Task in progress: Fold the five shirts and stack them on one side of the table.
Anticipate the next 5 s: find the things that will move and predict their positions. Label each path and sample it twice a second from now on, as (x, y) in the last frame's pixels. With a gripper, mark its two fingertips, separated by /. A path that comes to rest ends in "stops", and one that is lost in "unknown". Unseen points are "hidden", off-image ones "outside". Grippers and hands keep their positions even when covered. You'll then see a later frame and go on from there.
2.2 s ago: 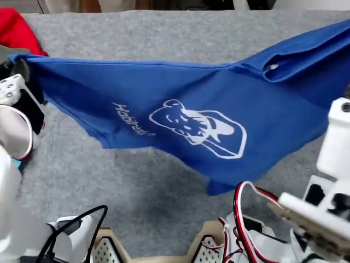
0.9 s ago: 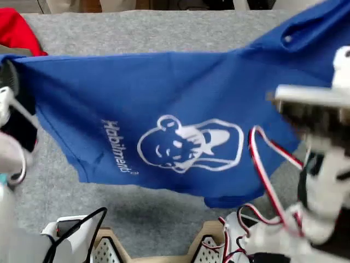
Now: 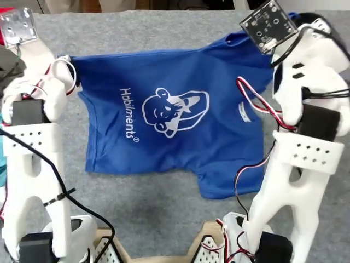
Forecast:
blue T-shirt with white print: (183, 112) (183, 126) (183, 130) (186, 116) (184, 106) (176, 122) (176, 128) (176, 128) stops
left gripper: (76, 66)/(70, 65) (81, 87)/(75, 87) (86, 102)/(80, 103) (76, 80)/(71, 79) (76, 65)/(70, 64) (81, 62)/(75, 62) (88, 75)/(83, 76) (90, 81)/(85, 82) (91, 83)/(85, 84) stops
right gripper: (291, 26)/(297, 24) (269, 65)/(275, 62) (273, 78)/(279, 75) (288, 42)/(294, 39) (287, 13)/(293, 11) (266, 15)/(283, 11) (222, 36)/(242, 34) (195, 62)/(212, 61) (184, 79)/(196, 78) (199, 85)/(205, 84) (217, 97)/(224, 96)

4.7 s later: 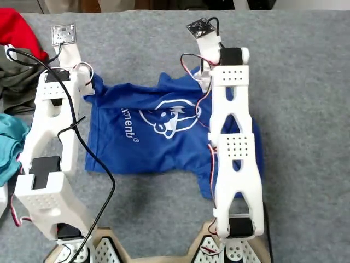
blue T-shirt with white print: (177, 130) (177, 131) (177, 131) (177, 131) (177, 129) (177, 124) (175, 122) (176, 126) (176, 131) (177, 137) (177, 138)
left gripper: (92, 87)/(86, 88) (87, 83)/(82, 84) (87, 83)/(82, 84) (87, 83)/(81, 84) (87, 86)/(82, 87) (85, 86)/(79, 87) (71, 77)/(65, 78) (75, 90)/(69, 91) (84, 109)/(78, 110) (93, 128)/(87, 128) (95, 132)/(89, 133)
right gripper: (207, 89)/(213, 88) (224, 102)/(231, 101) (210, 79)/(225, 80) (197, 91)/(211, 91) (205, 69)/(212, 69) (213, 52)/(219, 51) (235, 70)/(241, 70) (238, 85)/(244, 85) (235, 97)/(241, 97) (232, 109)/(238, 108) (236, 121)/(243, 121)

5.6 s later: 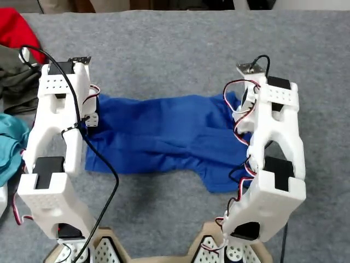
blue T-shirt with white print: (177, 138) (177, 138) (177, 138) (177, 138) (177, 138) (177, 138) (177, 138) (177, 138) (176, 138) (176, 138) (178, 116)
left gripper: (95, 133)/(89, 134) (95, 133)/(89, 134) (95, 133)/(89, 134) (95, 133)/(89, 134) (95, 133)/(89, 134) (95, 133)/(89, 134) (95, 133)/(89, 134) (95, 133)/(89, 134) (90, 138)/(84, 139) (87, 140)/(81, 140) (82, 89)/(76, 90)
right gripper: (241, 136)/(251, 135) (237, 138)/(250, 137) (234, 138)/(247, 137) (229, 137)/(242, 137) (228, 137)/(241, 137) (231, 135)/(242, 135) (235, 138)/(243, 137) (237, 139)/(243, 138) (237, 138)/(243, 138) (248, 123)/(254, 122) (262, 54)/(268, 53)

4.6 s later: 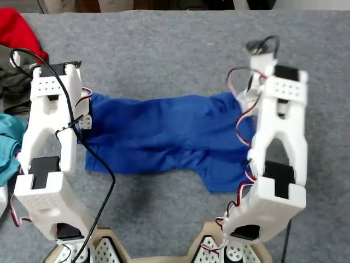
blue T-shirt with white print: (176, 138) (178, 111) (178, 116) (178, 122) (178, 127) (179, 132) (179, 137) stops
left gripper: (86, 140)/(80, 140) (81, 76)/(75, 77) (82, 84)/(76, 85) (82, 93)/(76, 94) (83, 107)/(77, 108) (86, 129)/(80, 130) (88, 152)/(82, 152) (88, 157)/(82, 157) (86, 155)/(80, 155) (90, 159)/(81, 159) (106, 143)/(85, 144)
right gripper: (251, 119)/(257, 118) (265, 37)/(271, 36) (257, 44)/(264, 42) (250, 50)/(257, 49) (247, 68)/(254, 67) (252, 104)/(258, 102) (257, 140)/(263, 138) (262, 155)/(267, 152) (265, 156)/(270, 154) (263, 159)/(271, 157) (253, 146)/(269, 149)

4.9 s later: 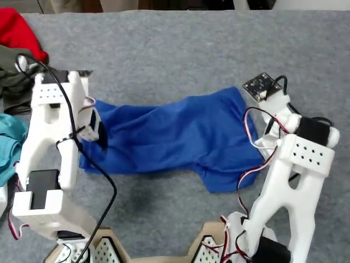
blue T-shirt with white print: (179, 139) (179, 139) (177, 140) (176, 137) (176, 135) (173, 136) (174, 136) (173, 135) stops
left gripper: (104, 150)/(82, 151) (110, 118)/(98, 118) (107, 126)/(98, 125) (94, 109)/(86, 109) (88, 101)/(81, 101) (102, 113)/(94, 113) (100, 113)/(92, 113) (93, 109)/(85, 110) (86, 105)/(78, 106) (82, 105)/(75, 105) (92, 116)/(83, 115)
right gripper: (259, 151)/(275, 155) (227, 125)/(244, 126) (231, 116)/(239, 115) (241, 107)/(249, 107) (244, 91)/(252, 91) (214, 109)/(221, 108) (238, 107)/(245, 107) (242, 104)/(249, 104) (245, 101)/(252, 101) (248, 102)/(255, 101) (245, 118)/(253, 116)

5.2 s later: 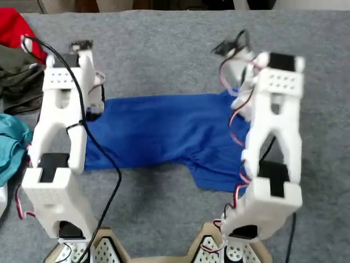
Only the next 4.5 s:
left gripper: (96, 120)/(87, 119) (98, 147)/(87, 148) (92, 151)/(81, 152) (87, 154)/(77, 155) (87, 154)/(77, 155) (87, 155)/(77, 156) (87, 156)/(77, 157) stops
right gripper: (244, 124)/(253, 122) (221, 153)/(235, 152) (213, 159)/(227, 156) (208, 165)/(224, 162) (205, 181)/(224, 179) (206, 188)/(225, 187) (209, 193)/(227, 191) (211, 198)/(225, 196) (217, 195)/(223, 193) (216, 174)/(222, 172)

